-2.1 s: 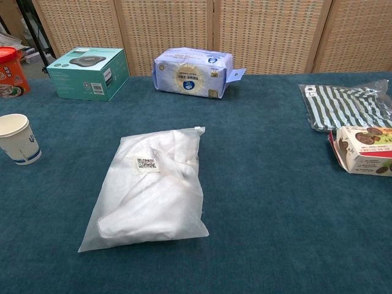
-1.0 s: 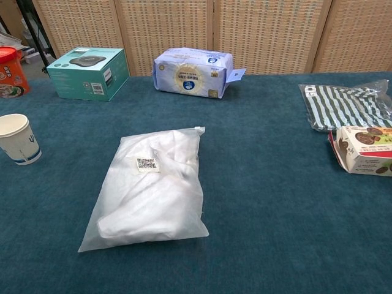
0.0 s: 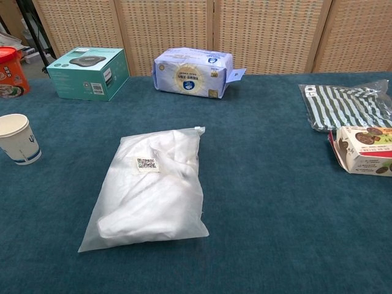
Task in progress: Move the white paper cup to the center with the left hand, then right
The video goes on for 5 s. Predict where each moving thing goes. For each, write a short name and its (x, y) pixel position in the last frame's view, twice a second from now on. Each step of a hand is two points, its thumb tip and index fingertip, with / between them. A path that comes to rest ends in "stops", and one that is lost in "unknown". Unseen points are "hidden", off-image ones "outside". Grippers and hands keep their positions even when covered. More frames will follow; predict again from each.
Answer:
white paper cup: (18, 139) (18, 139) (18, 139) (18, 139) (18, 139) (17, 139) (18, 137) (29, 105) (94, 80) (171, 69) (238, 89)
left robot hand: outside outside outside (0, 144)/(21, 104) (1, 145)/(27, 112) (0, 139)/(21, 117) (0, 136)/(18, 115) (8, 103)/(30, 80) (76, 77)/(96, 54) (157, 66)/(175, 43) (226, 86)/(241, 62)

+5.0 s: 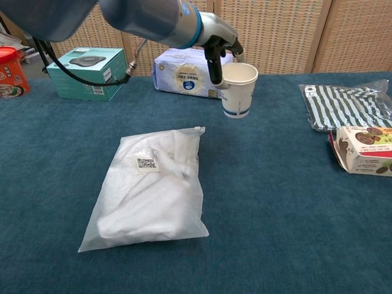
white paper cup: (238, 89) (249, 113) (247, 124) stops
left robot hand: (226, 86)/(241, 62) (237, 111)/(256, 79) (227, 112)/(249, 67) (183, 67)/(203, 13) outside outside outside outside outside outside outside
right robot hand: outside outside outside outside outside outside (348, 110)/(330, 50) (277, 115)/(248, 60) (253, 127)/(232, 85) (245, 127)/(227, 88) (251, 129)/(234, 92)

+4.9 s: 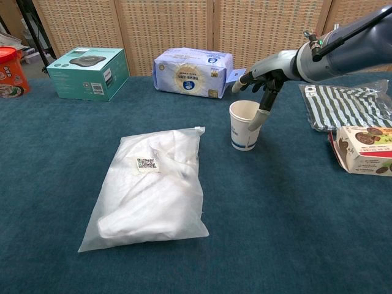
white paper cup: (247, 124) (247, 124) (247, 125) (248, 126) (262, 112) (307, 102) (328, 105) (326, 113) (328, 119) (334, 121) (312, 129)
right robot hand: (251, 129)/(234, 91) (252, 131)/(236, 95) (251, 129)/(242, 102) (251, 129)/(244, 102) (266, 116)/(258, 88) (311, 106)/(305, 77) (333, 108)/(328, 78) (332, 118)/(325, 87) (333, 125)/(328, 92) (339, 127)/(334, 94) (316, 135)/(311, 104)

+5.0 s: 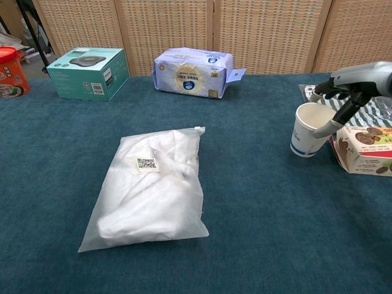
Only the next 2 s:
white paper cup: (312, 129) (316, 135) stops
right robot hand: (316, 135)/(311, 104) (320, 140)/(316, 110) (324, 147)/(311, 109) (331, 143)/(313, 97) (352, 130)/(323, 73)

